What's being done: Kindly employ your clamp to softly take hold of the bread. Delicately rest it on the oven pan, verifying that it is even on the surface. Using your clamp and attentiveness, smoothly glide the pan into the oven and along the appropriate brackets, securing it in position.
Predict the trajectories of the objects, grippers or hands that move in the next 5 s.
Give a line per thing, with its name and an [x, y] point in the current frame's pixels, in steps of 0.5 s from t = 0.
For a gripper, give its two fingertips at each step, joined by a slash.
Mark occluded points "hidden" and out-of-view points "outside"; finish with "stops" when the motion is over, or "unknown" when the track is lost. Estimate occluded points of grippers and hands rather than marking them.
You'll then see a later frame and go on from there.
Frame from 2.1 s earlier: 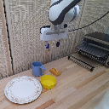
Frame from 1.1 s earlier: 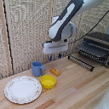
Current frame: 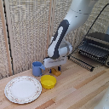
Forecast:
golden bread piece: [55, 72] [55, 72] [57, 65] [58, 58] [61, 50] [67, 39] [77, 37] [86, 35] [91, 36] [91, 39] [90, 44]
gripper: [60, 70]/[52, 72] [59, 71]/[51, 73] [57, 70]/[51, 71] [60, 61]/[54, 61] [64, 49]/[57, 49] [72, 39]/[65, 39] [81, 35]/[75, 34] [91, 35]/[85, 34] [97, 37]/[91, 35] [96, 39]/[91, 38] [95, 44]/[90, 42]

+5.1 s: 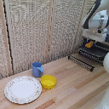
golden bread piece: [90, 44] [89, 47] [89, 49] stops
gripper: [95, 45]/[90, 43] [94, 48]/[89, 47] [94, 50]/[87, 48] [92, 42]/[85, 39] [91, 37]/[82, 36] [91, 36]/[82, 35] [93, 33]/[84, 33] [92, 33]/[83, 34] [92, 36]/[82, 37] [97, 35]/[87, 38] [96, 36]/[87, 40]

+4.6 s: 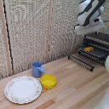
gripper: [97, 35]/[87, 38] [95, 37]/[86, 40] [92, 39]/[83, 43] [89, 41]/[82, 46] [88, 42]/[81, 48] [88, 43]/[82, 49] [86, 44]/[81, 51] [79, 46]/[75, 53] [81, 45]/[77, 53] [85, 48]/[81, 55] [85, 50]/[82, 56]

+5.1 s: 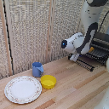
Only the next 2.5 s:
golden bread piece: [89, 49] [89, 49] [90, 48] [92, 48] hidden hidden
dark ribbed oven pan: [95, 50] [95, 50] [96, 49] [98, 48] [101, 47] [102, 46]
gripper: [85, 50]/[82, 56] [84, 52]/[83, 53] [84, 51]/[84, 51] [85, 50]/[85, 51] [90, 50]/[90, 50] [92, 49]/[92, 49]

